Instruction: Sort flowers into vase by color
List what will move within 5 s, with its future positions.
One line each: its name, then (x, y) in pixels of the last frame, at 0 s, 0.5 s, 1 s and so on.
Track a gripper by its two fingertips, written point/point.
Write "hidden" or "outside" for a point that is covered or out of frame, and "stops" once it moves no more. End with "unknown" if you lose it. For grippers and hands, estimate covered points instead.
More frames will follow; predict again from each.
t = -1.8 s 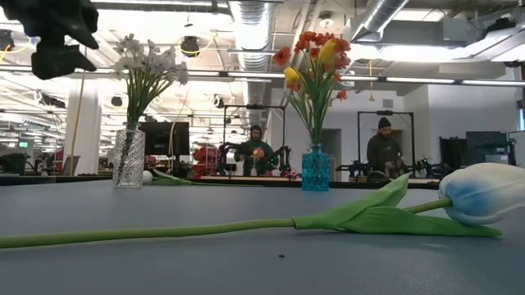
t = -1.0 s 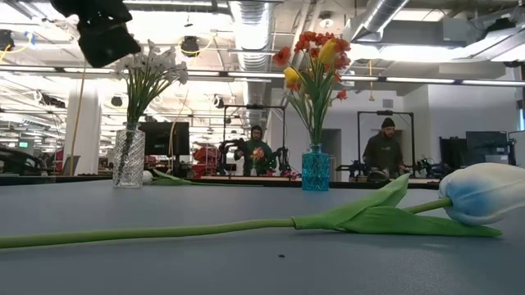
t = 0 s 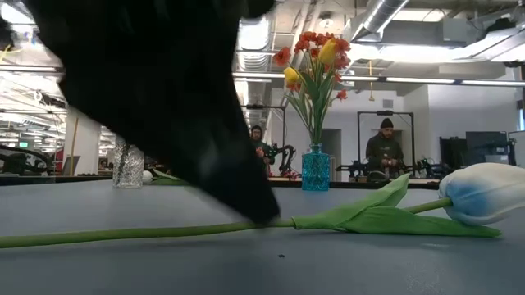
robot's left gripper: (252, 202)/(271, 212) (215, 273)/(221, 284) (234, 137)/(234, 137) outside outside outside outside outside outside outside outside

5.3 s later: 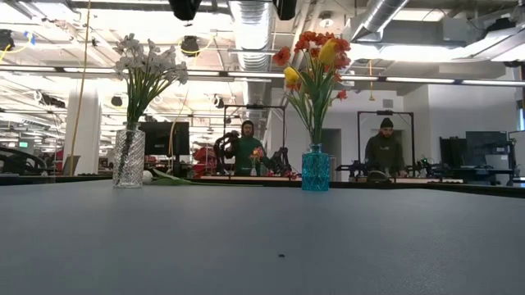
blue and white tulip: hidden hidden (112, 16) (102, 26) (94, 33) (96, 34) (118, 34) (119, 41) (124, 40) (127, 39) (134, 43)
robot's left gripper: outside outside (132, 8)/(132, 8) (108, 34)/(108, 34) (106, 61)/(106, 61) (111, 62)/(111, 62) (127, 56)/(127, 56) (127, 69)/(127, 69) (133, 67)/(133, 67) stops

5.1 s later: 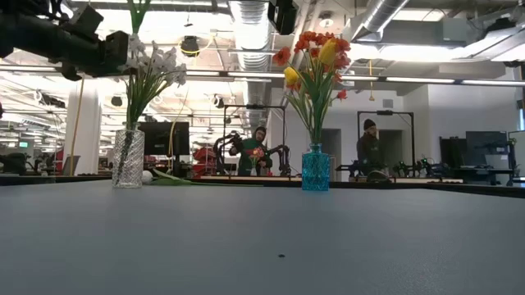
blue and white tulip: (135, 44) (138, 64) (134, 77) (135, 80) (146, 75) (134, 82) stops
robot's left gripper: (137, 71)/(137, 71) (134, 97)/(134, 97) (133, 114)/(133, 114) (134, 105)/(141, 102) (125, 93)/(128, 84) (112, 90)/(116, 81) (115, 31)/(108, 10) outside (123, 13)/(126, 2) (121, 18)/(125, 7) (98, 9)/outside
robot's right gripper: outside outside outside outside outside outside outside outside (284, 52)/(288, 64) (285, 98)/(289, 108) (285, 57)/(288, 66)

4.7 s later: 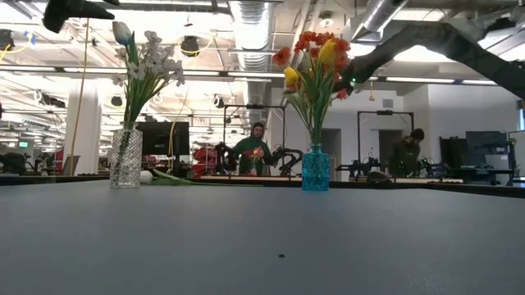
robot's left gripper: (118, 18)/(122, 6) (103, 6)/outside outside (156, 45)/(163, 43) (156, 44)/(163, 42) (154, 46)/(161, 43) (154, 46)/(161, 43) (159, 43)/(165, 40) (166, 43)/(172, 39) (171, 53)/(176, 49) (169, 54)/(176, 50)
robot's right gripper: (283, 93)/(286, 102) (283, 35)/(285, 44) outside/(247, 8) (225, 9)/(227, 22) (184, 95)/(191, 100) (199, 133)/(207, 137) (203, 89)/(210, 94) outside/(217, 6) (169, 30)/(177, 49) (182, 115)/(194, 123) (167, 140)/(177, 143)

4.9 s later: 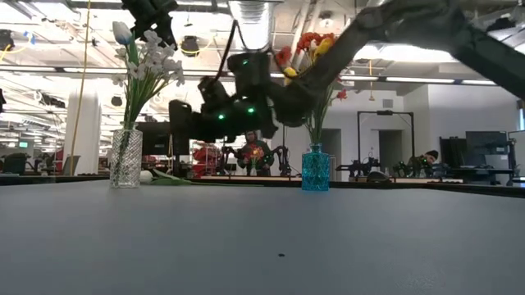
white tulip: (176, 180) (176, 180) (176, 180) (176, 180) (176, 180) (176, 180) (176, 180) (176, 180) (176, 180) (176, 180) (178, 162)
robot's left gripper: (170, 53)/(176, 50) (166, 56)/(173, 52) (166, 56)/(173, 52) (166, 56)/(172, 53) (161, 59)/(168, 57) (174, 94)/(181, 92) (184, 136)/(191, 134) (189, 156)/(194, 155) (190, 176)/(193, 176) (192, 185)/(195, 185) (188, 180)/(188, 180)
robot's right gripper: (168, 130)/(179, 133) (162, 147)/(171, 148) (177, 137)/(186, 142) (180, 138)/(189, 141) (173, 133)/(181, 139) (194, 112)/(202, 118) (181, 102)/(188, 110) (174, 91)/(180, 102) (173, 79)/(179, 91) (183, 63)/(188, 77) (184, 52)/(189, 66)

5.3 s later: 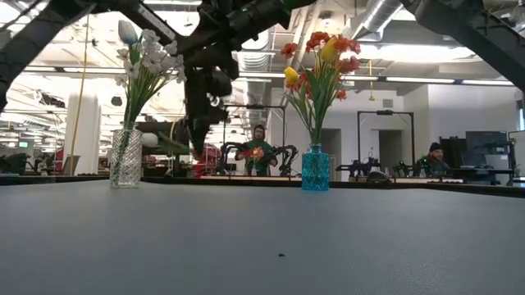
white tulip: (180, 148) (186, 110) (178, 52) (156, 18) hidden hidden hidden hidden hidden (211, 6) (211, 8)
robot's left gripper: (198, 155)/(198, 155) (205, 106)/(205, 106) (192, 42)/(192, 42) outside outside outside outside outside outside outside outside
robot's right gripper: (183, 47)/(188, 61) (182, 46)/(187, 61) (197, 14)/(199, 28) outside outside outside outside outside outside outside outside

